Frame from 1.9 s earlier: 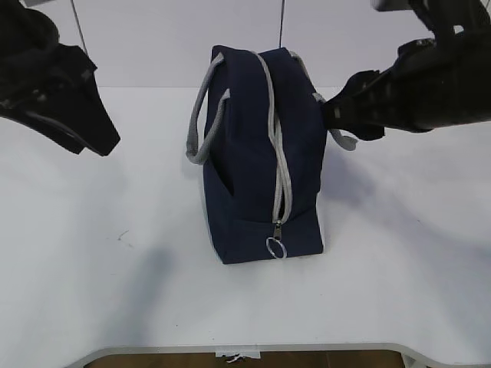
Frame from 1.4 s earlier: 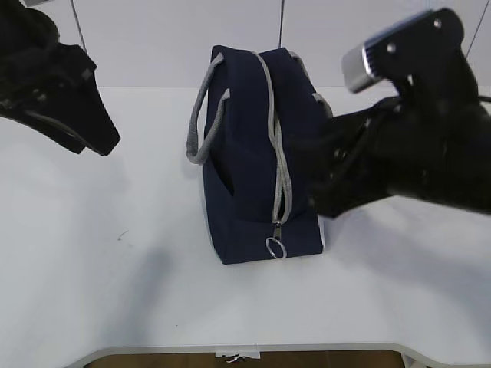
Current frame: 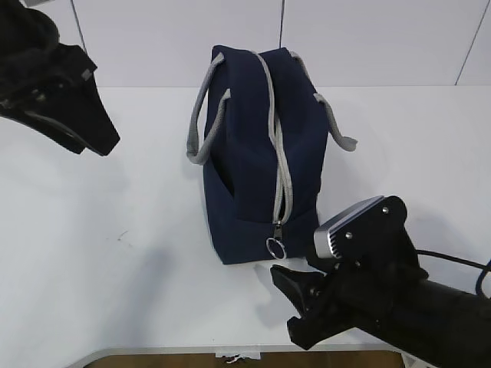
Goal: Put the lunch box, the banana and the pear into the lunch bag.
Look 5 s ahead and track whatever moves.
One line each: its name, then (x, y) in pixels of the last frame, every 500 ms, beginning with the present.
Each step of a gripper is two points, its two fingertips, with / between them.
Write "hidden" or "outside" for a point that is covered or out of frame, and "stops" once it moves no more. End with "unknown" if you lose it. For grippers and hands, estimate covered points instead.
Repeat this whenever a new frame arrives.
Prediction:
navy lunch bag with grey handles: (262, 156) (262, 156) (262, 156) (262, 156) (262, 156) (262, 156) (262, 156) (258, 150) (252, 140) (237, 137) (231, 132)
robot's left gripper: (87, 144)/(111, 146) (88, 144)/(111, 146) (88, 144)/(111, 146) (89, 144)/(111, 146) (89, 144)/(111, 146) (89, 144)/(111, 146) (89, 144)/(111, 146) (89, 144)/(111, 146) (89, 144)/(111, 146) (89, 143)/(111, 146) (114, 113)/(133, 117)
robot's right gripper: (276, 277)/(303, 257) (267, 269)/(295, 251) (259, 261)/(285, 245) (265, 260)/(280, 250) (268, 260)/(278, 254) (274, 255)/(274, 255) (282, 257)/(282, 257) (289, 226)/(289, 226) (261, 159)/(261, 159) (220, 83)/(220, 83) (206, 59)/(206, 59)

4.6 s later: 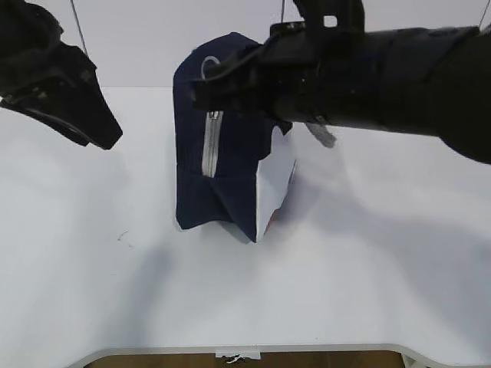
navy lunch bag with grey handles: (234, 136) (230, 131) (228, 127) (225, 130) (215, 138) (208, 145) (215, 150) (224, 154) (218, 159) (186, 178) (154, 182)
robot's left gripper: (90, 142)/(111, 145) (118, 107)/(137, 112) (159, 114)/(176, 118) (181, 121)/(181, 121) (146, 134)/(146, 134) (137, 144)/(137, 144) (137, 138)/(154, 143) (168, 108)/(193, 104) (184, 116)/(186, 116) (126, 141)/(126, 142) (85, 123)/(85, 123)
robot's right gripper: (212, 78)/(212, 78) (206, 59)/(206, 59) (204, 50)/(204, 50) (203, 48)/(203, 48) (215, 32)/(216, 32) (245, 16)/(245, 16) (245, 30)/(245, 30) (245, 31)/(245, 31) (245, 37)/(245, 37) (250, 34)/(250, 34) (273, 51)/(273, 51)

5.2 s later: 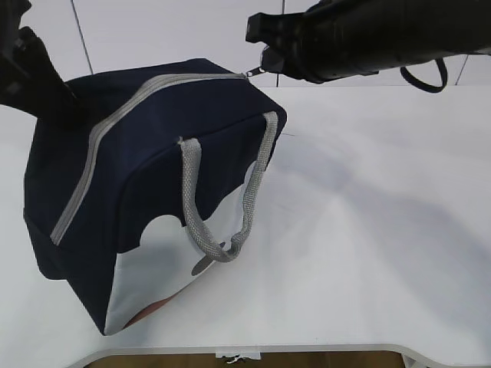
navy lunch bag with grey handles: (144, 183) (144, 188) (145, 191) (145, 194) (146, 197) (147, 200) (150, 188) (154, 161) (163, 154) (170, 154) (171, 161)
robot's left gripper: (74, 119)/(74, 120) (77, 125)/(77, 125) (74, 125)/(87, 135) (71, 93)/(89, 102) (153, 66)/(172, 68) (190, 99)/(204, 100) (195, 95)/(195, 95) (178, 53)/(178, 53) (178, 42)/(179, 42) (178, 43)/(179, 44) (189, 67)/(189, 67)
robot's right gripper: (273, 62)/(273, 62) (272, 69)/(272, 69) (271, 72)/(271, 72) (270, 73)/(270, 73) (270, 73)/(270, 73) (271, 72)/(271, 72) (270, 73)/(270, 73) (282, 67)/(282, 67) (307, 88)/(307, 88) (306, 95)/(306, 95) (307, 99)/(308, 99)

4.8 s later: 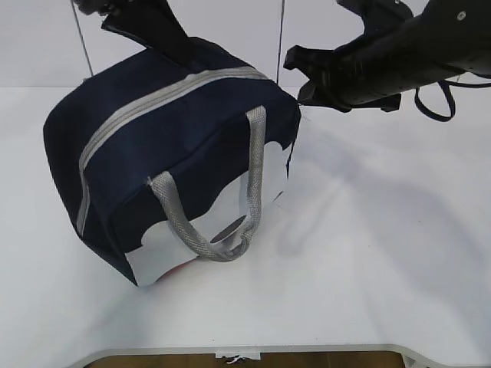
navy lunch bag with grey handles: (170, 156) (172, 165) (173, 174) (173, 175) (175, 172) stops
robot's left gripper: (183, 55)/(183, 55) (189, 71)/(190, 71) (190, 86)/(191, 86) (172, 92)/(188, 94) (132, 62)/(154, 66) (28, 50)/(55, 59) outside outside stops
robot's right gripper: (307, 98)/(307, 98) (299, 95)/(319, 103) (298, 106)/(327, 105) (331, 111)/(361, 105) (347, 125)/(374, 118) (386, 126)/(415, 118) outside outside stops

